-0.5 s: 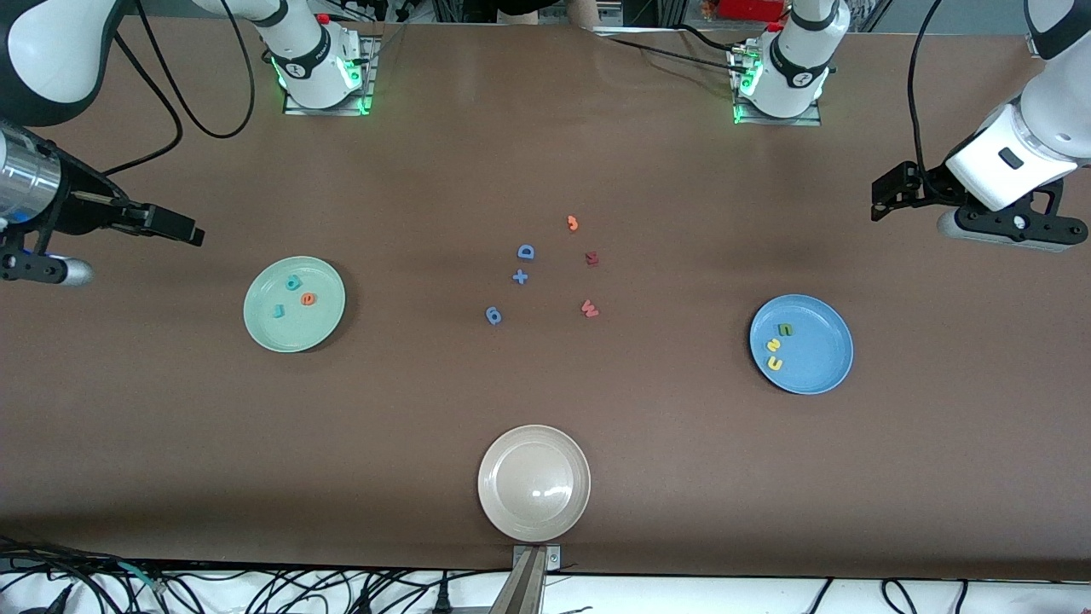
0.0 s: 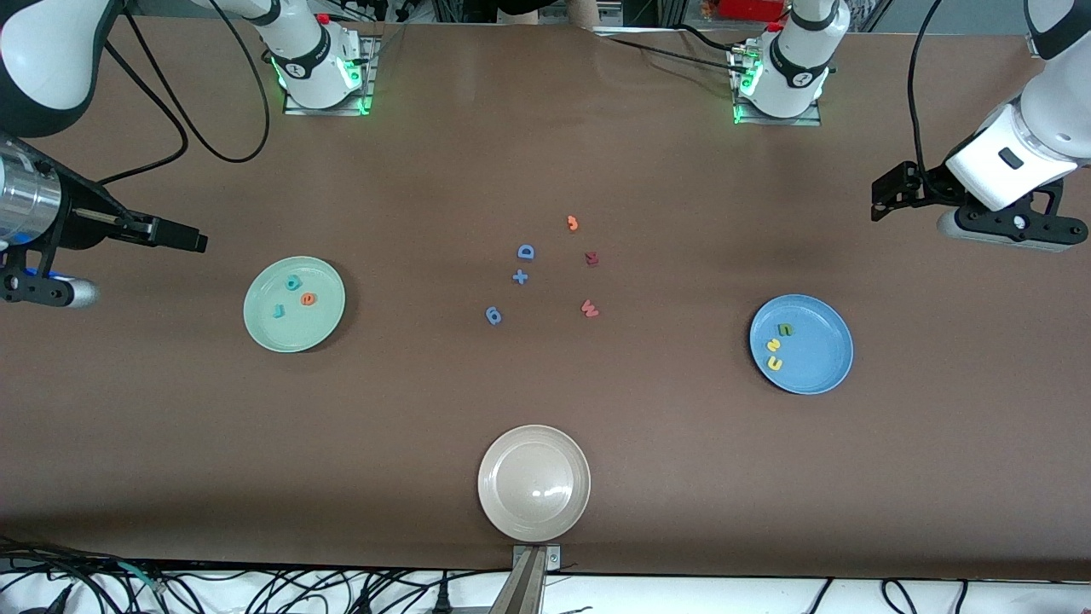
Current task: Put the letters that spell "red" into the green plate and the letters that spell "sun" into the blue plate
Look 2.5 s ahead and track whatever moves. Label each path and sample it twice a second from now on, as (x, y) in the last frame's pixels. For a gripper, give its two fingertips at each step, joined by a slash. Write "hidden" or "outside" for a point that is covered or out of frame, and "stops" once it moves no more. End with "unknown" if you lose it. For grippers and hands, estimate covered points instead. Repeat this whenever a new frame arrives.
robot's right gripper: (144, 232)/(203, 243) (124, 226)/(190, 235) (116, 236)/(180, 243) (120, 255)/(180, 261) (114, 250)/(177, 256) (108, 248)/(170, 256)

